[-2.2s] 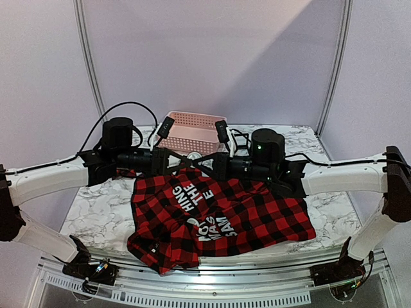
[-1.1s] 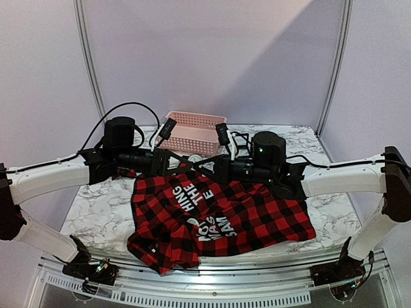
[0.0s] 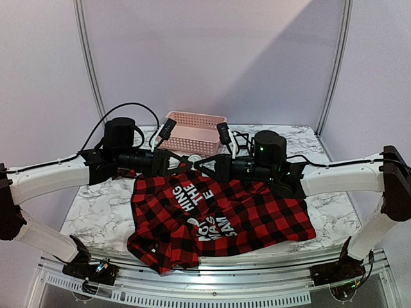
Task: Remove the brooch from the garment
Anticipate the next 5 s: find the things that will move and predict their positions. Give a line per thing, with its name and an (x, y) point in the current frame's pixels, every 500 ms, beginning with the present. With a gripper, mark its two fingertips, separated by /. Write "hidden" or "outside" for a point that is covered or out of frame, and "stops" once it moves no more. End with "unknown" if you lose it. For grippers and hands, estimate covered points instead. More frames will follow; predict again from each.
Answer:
robot's left gripper: (191, 165)/(191, 165) (191, 167)/(191, 167) (192, 165)/(192, 165) (193, 166)/(193, 166) (194, 168)/(194, 168) (194, 171)/(194, 171) (164, 153)/(181, 159) (116, 134)/(140, 133) (107, 130)/(132, 129) (109, 130)/(133, 129) (110, 132)/(134, 131)
robot's right gripper: (196, 164)/(198, 164) (198, 168)/(203, 166) (207, 166)/(210, 163) (205, 169)/(207, 167) (205, 166)/(206, 165) (203, 166)/(204, 166) (214, 157)/(214, 157) (261, 134)/(261, 134) (262, 144)/(262, 144) (266, 147)/(266, 147) (264, 148)/(264, 147)

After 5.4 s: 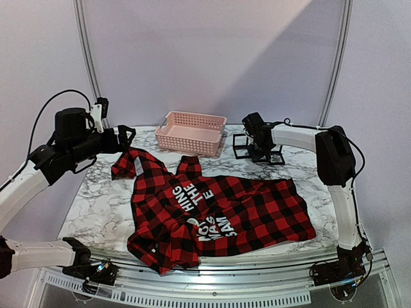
robot's left gripper: (111, 133)/(134, 132) (113, 135)/(136, 133) (114, 135)/(136, 133) (116, 136)/(138, 134) (133, 142)/(153, 143) (156, 150)/(170, 160) (155, 153)/(171, 165) (154, 153)/(171, 164) (158, 155)/(174, 168) (164, 161)/(178, 176) (164, 161)/(178, 176)
robot's right gripper: (263, 149)/(263, 149) (261, 150)/(263, 149) (257, 153)/(262, 149) (250, 153)/(257, 149) (242, 152)/(251, 148) (210, 190)/(215, 186) (196, 217)/(200, 214) (194, 226)/(197, 224) (195, 225)/(195, 225) (195, 226)/(198, 224) (194, 229)/(196, 228)

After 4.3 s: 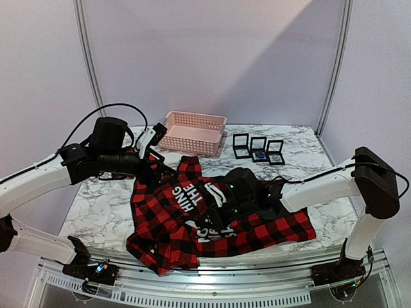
round white brooch: (191, 225) (192, 225) (194, 225) (197, 222) (199, 218) (201, 215) (202, 213) (202, 211) (203, 212) (203, 211) (206, 205)
robot's left gripper: (164, 160)/(178, 175) (164, 161)/(178, 176) (166, 163)/(180, 179) (183, 184)/(192, 201) (193, 206)/(196, 216) (195, 208)/(198, 216) (195, 203)/(198, 210) (197, 208)/(199, 213) (198, 214)/(199, 215) (199, 212)/(199, 213) (202, 206)/(202, 207)
robot's right gripper: (196, 225)/(198, 224) (193, 228)/(196, 226) (195, 229)/(195, 229) (203, 221)/(203, 220) (205, 221)/(206, 220) (207, 219)/(207, 219) (208, 213)/(208, 213) (207, 214)/(207, 213) (207, 214)/(207, 214) (207, 212)/(213, 206) (211, 210)/(216, 204)

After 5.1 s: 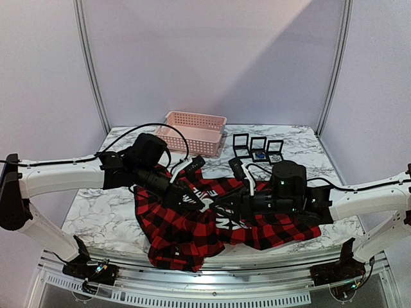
robot's right gripper: (210, 208)/(215, 202) (208, 210)/(213, 204) (209, 210)/(212, 208) (208, 210)/(209, 209) (208, 210)/(208, 210) (207, 209)/(207, 209) (204, 209)/(205, 209) (209, 209)/(212, 208) (215, 210)/(218, 207) (211, 215)/(214, 211) (209, 214)/(211, 212)

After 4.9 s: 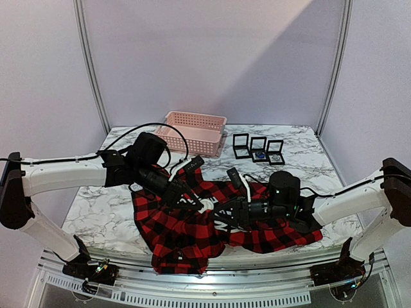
robot's right gripper: (209, 215)/(212, 212) (208, 213)/(209, 211) (207, 211)/(207, 210) (206, 210)/(206, 210) (205, 209)/(205, 210) (204, 209)/(204, 210) (199, 211)/(200, 212) (199, 211)/(200, 212) (215, 199)/(218, 198) (214, 202)/(216, 200) (210, 205)/(211, 203)

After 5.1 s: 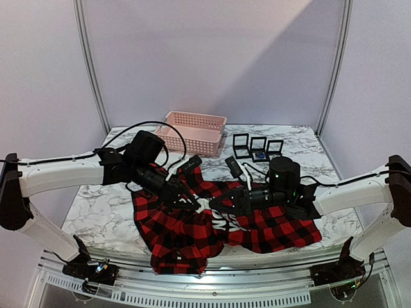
round white brooch: (204, 205) (203, 205) (204, 203) (207, 195) (207, 196) (207, 196) (208, 199) (209, 201) hidden hidden (230, 175)
robot's left gripper: (198, 206)/(198, 206) (198, 206)/(198, 206) (197, 200)/(199, 207) (185, 183)/(196, 198) (187, 197)/(206, 211) (201, 210)/(209, 216) (208, 215)/(208, 215) (204, 214)/(204, 214) (202, 220)/(203, 221) (175, 188)/(192, 200) (188, 159)/(197, 173)
robot's right gripper: (210, 205)/(211, 204) (208, 206)/(208, 205) (208, 205)/(208, 205) (212, 197)/(212, 197) (211, 198)/(212, 198) (212, 198)/(212, 198) (212, 201)/(213, 200) (217, 203)/(218, 203) (225, 204)/(226, 204) (236, 181)/(236, 181) (234, 175)/(234, 175)

